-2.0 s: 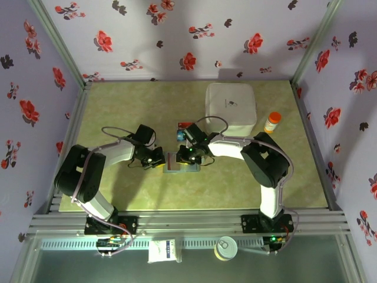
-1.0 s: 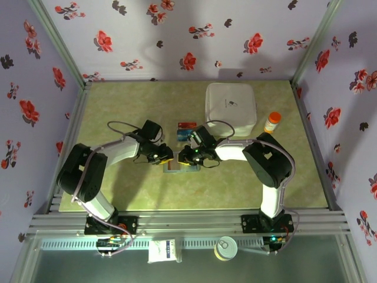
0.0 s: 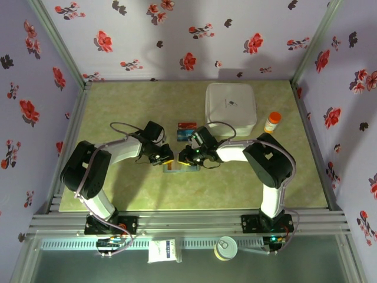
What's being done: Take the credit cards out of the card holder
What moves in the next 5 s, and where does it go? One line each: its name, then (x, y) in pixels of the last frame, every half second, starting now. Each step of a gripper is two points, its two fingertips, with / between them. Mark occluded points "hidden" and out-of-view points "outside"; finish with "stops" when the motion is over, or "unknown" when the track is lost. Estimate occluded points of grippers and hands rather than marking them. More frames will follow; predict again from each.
robot's left gripper: (171, 159)/(173, 158) (175, 155)/(178, 154) (185, 153)/(189, 152) (190, 158)/(196, 156) (192, 157)/(197, 155) (180, 151)/(185, 149) (168, 159)/(171, 158) (167, 161)/(167, 161) stops
robot's right gripper: (178, 160)/(180, 161) (182, 152)/(185, 153) (191, 151)/(194, 153) (197, 150)/(201, 151) (198, 152)/(202, 153) (188, 152)/(192, 153) (177, 155)/(180, 156) (175, 156)/(178, 157) (175, 158)/(178, 158) (178, 158)/(181, 159) (178, 157)/(182, 158)

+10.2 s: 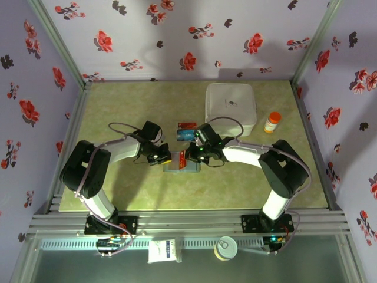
first red credit card: (183, 159) (189, 151) (194, 143) (196, 135) (189, 123) stops
robot's left gripper: (170, 159)/(170, 159) (170, 159)/(170, 159) (170, 159)/(170, 159) (170, 158)/(170, 158) (165, 156)/(166, 156) (160, 158)/(161, 157) (159, 159)/(160, 158) (159, 159)/(161, 158) (162, 159)/(162, 159) (165, 161)/(166, 161) (166, 165)/(166, 165)
robot's right gripper: (185, 156)/(186, 156) (187, 152)/(187, 152) (194, 141)/(194, 141) (196, 133)/(197, 132) (189, 120)/(189, 120) (189, 119)/(189, 119) (188, 121)/(189, 118) (188, 115)/(189, 111) (185, 117)/(188, 114) (185, 137)/(188, 136) (182, 146)/(184, 146)

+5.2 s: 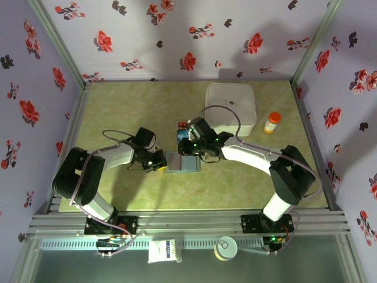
robot's left gripper: (166, 165)/(166, 165) (165, 162)/(165, 162) (165, 162)/(165, 162) (165, 162)/(165, 162) (165, 162)/(165, 162) (165, 163)/(165, 163) (164, 163)/(164, 163) (165, 154)/(166, 154) (169, 159)/(173, 157) (172, 161)/(176, 159) (175, 157)/(177, 157)
robot's right gripper: (178, 148)/(180, 148) (173, 156)/(176, 156) (172, 157)/(175, 158) (173, 158)/(176, 159) (173, 160)/(176, 161) (176, 161)/(180, 162) (178, 161)/(181, 162) (180, 161)/(183, 162) stops

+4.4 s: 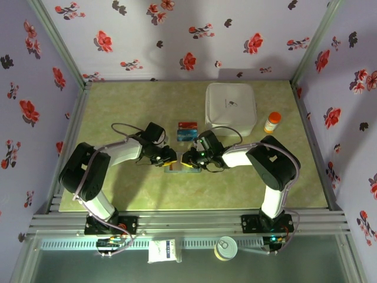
robot's left gripper: (171, 161)/(176, 159) (174, 159)/(176, 158) (181, 153)/(184, 152) (191, 156)/(197, 154) (187, 153)/(191, 151) (172, 155)/(174, 154) (170, 159)/(171, 159) (170, 159)/(171, 159) (169, 161)/(170, 161) stops
robot's right gripper: (181, 160)/(183, 161) (181, 160)/(183, 161) (191, 151)/(193, 152) (200, 150)/(204, 152) (196, 153)/(199, 154) (182, 155)/(185, 156) (182, 159)/(184, 160) (184, 161)/(187, 162) (183, 160)/(185, 161) (178, 157)/(181, 158) (176, 159)/(179, 160)

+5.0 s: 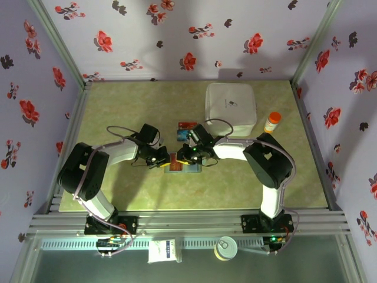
robot's right gripper: (176, 159)/(179, 160) (176, 159)/(179, 161) (178, 160)/(182, 161) (178, 156)/(182, 157) (179, 159)/(183, 160) (179, 160)/(183, 161) (177, 160)/(180, 161) (177, 158)/(179, 159) (178, 157)/(179, 158) (181, 157)/(181, 157) (187, 157)/(188, 157)

